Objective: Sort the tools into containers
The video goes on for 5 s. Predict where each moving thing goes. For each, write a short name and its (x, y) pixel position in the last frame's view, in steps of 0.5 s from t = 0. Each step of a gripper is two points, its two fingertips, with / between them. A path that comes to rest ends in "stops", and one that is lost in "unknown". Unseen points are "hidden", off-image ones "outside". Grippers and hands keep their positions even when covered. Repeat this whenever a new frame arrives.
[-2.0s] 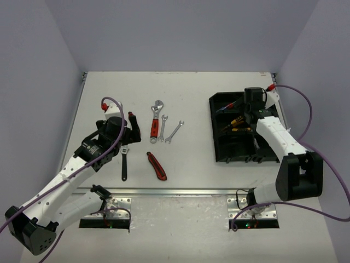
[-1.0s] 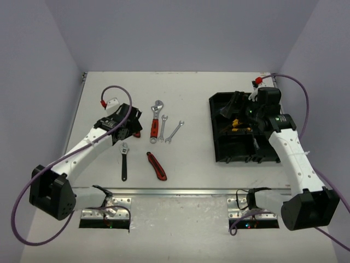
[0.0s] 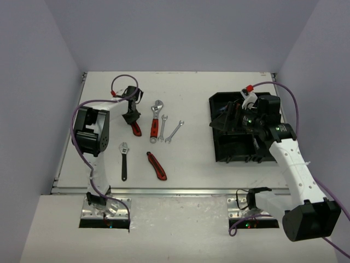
red and black utility knife: (134, 124) (144, 133) (171, 136) (192, 133) (225, 126) (258, 120) (264, 120) (263, 123) stops
red and black utility knife: (157, 166) (157, 166) (157, 166) (157, 166) (157, 166) (157, 166) (157, 166) (157, 166) (158, 166) (161, 167) (177, 155)
robot's left gripper: (133, 123)/(134, 122) (153, 119)/(157, 118) (182, 128)/(185, 130) (182, 128)/(186, 130) (156, 118)/(173, 121) (137, 139)/(157, 139) (140, 147)/(159, 144) (141, 162)/(159, 156) (148, 171)/(164, 164) (160, 163)/(164, 162) (179, 150)/(182, 151)
robot's right gripper: (211, 124)/(223, 126) (194, 128)/(204, 128) (183, 117)/(192, 119) (183, 123)/(183, 124) (239, 109)/(240, 110) (279, 106)/(281, 107) (268, 110)/(273, 115) (260, 102)/(274, 114) (225, 109)/(243, 114) (220, 114)/(237, 117) (181, 140)/(193, 142)

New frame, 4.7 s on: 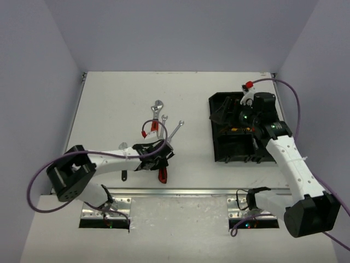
red and black utility knife: (162, 168) (179, 154) (214, 135) (251, 116) (267, 120) (269, 129) (269, 129) hidden (269, 129) stops
robot's left gripper: (161, 164)/(166, 163) (181, 150)/(184, 151) (177, 144)/(191, 149) (142, 135)/(162, 137) (138, 141)/(159, 146) (139, 141)/(159, 146) (131, 142)/(152, 142) (122, 143)/(140, 136) (122, 145)/(140, 138) (148, 130)/(164, 128) (170, 128)/(176, 129)
robot's right gripper: (210, 118)/(224, 120) (179, 141)/(188, 143) (182, 141)/(183, 142) (269, 103)/(271, 104) (275, 109)/(276, 110) (264, 110)/(275, 122) (238, 99)/(255, 108) (203, 127)/(221, 126) (204, 133)/(222, 132) (206, 134)/(224, 133) (210, 139)/(228, 138)

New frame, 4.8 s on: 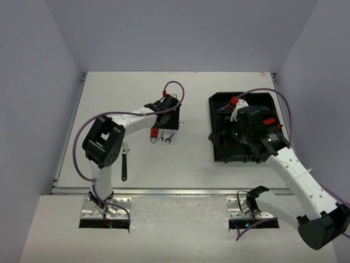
small silver open-end wrench: (174, 132) (174, 132) (174, 132) (174, 132) (174, 145) (182, 145) (191, 142) (212, 138) (257, 136) (269, 144) (267, 150)
robot's left gripper: (168, 126)/(176, 128) (172, 128)/(178, 129) (174, 129)/(178, 131) (176, 132)/(177, 132) (174, 146)/(174, 146) (185, 142)/(185, 142) (194, 139)/(194, 139) (185, 133)/(199, 137) (157, 135)/(175, 138) (156, 140)/(174, 144) (153, 141)/(172, 143)
robot's right gripper: (210, 137)/(228, 136) (209, 142)/(227, 140) (209, 142)/(227, 140) (208, 143)/(226, 141) (201, 142)/(217, 141) (190, 133)/(202, 135) (190, 130)/(196, 133) (208, 128)/(208, 128) (288, 122)/(288, 122) (280, 134)/(280, 135) (270, 124)/(282, 136)

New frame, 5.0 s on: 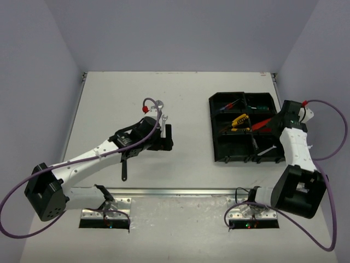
small silver open-end wrench: (163, 128) (163, 128) (163, 128) (165, 128) (166, 128) (165, 129) (171, 140) (182, 136) (198, 133) (236, 126) (270, 134)
robot's left gripper: (154, 141)/(172, 144) (159, 127)/(171, 127) (161, 128)/(167, 129) (165, 128)/(168, 129) (166, 129)/(169, 129) (167, 130)/(167, 130) (171, 141)/(171, 141) (182, 137)/(183, 137) (190, 136)/(190, 136) (162, 129)/(180, 133) (143, 138)/(162, 142)
robot's right gripper: (272, 126)/(282, 137) (244, 112)/(260, 121) (239, 117)/(255, 124) (237, 117)/(254, 124) (235, 117)/(251, 124) (223, 118)/(233, 123) (200, 127)/(210, 132) (189, 127)/(198, 133) (185, 130)/(185, 130) (237, 117)/(237, 117) (285, 126)/(285, 126)

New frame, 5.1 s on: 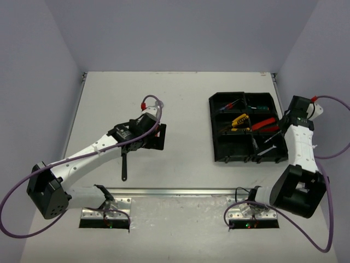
small silver open-end wrench: (275, 135) (267, 150) stops
robot's left gripper: (142, 139)/(161, 143) (142, 138)/(162, 142) (136, 133)/(155, 132) (138, 128)/(157, 126) (140, 126)/(158, 123) (145, 126)/(162, 125) (145, 128)/(162, 127) (144, 125)/(161, 125) (123, 115)/(143, 111) (126, 122)/(146, 120) (136, 128)/(154, 126)
robot's right gripper: (284, 127)/(285, 128) (273, 133)/(282, 143) (256, 110)/(272, 122) (229, 121)/(246, 126) (220, 125)/(237, 127) (218, 129)/(234, 131) (216, 129)/(232, 131) (215, 129)/(231, 131) (192, 128)/(209, 128) (187, 122)/(206, 122) (193, 121)/(212, 120)

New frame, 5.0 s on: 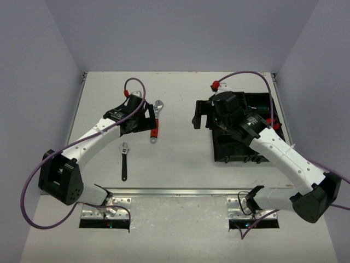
red-handled adjustable wrench: (155, 122) (155, 122) (155, 122) (155, 122) (155, 122) (155, 122) (155, 122) (155, 126) (163, 130) (174, 135) (183, 136)
robot's left gripper: (136, 129)/(155, 126) (113, 120)/(134, 117) (118, 131)/(138, 130) (123, 131)/(143, 131) (143, 128)/(162, 127) (153, 116)/(168, 115) (150, 117)/(161, 116) (156, 117)/(158, 117) (163, 127)/(166, 128) (175, 128)/(178, 129) (182, 126)/(185, 126)
robot's right gripper: (193, 121)/(213, 120) (161, 113)/(179, 112) (152, 111)/(169, 111) (159, 112)/(177, 111) (209, 106)/(230, 106) (225, 127)/(247, 125) (224, 130)/(245, 128) (223, 130)/(245, 128) (203, 137)/(221, 133) (193, 129)/(207, 130) (179, 142)/(191, 142)

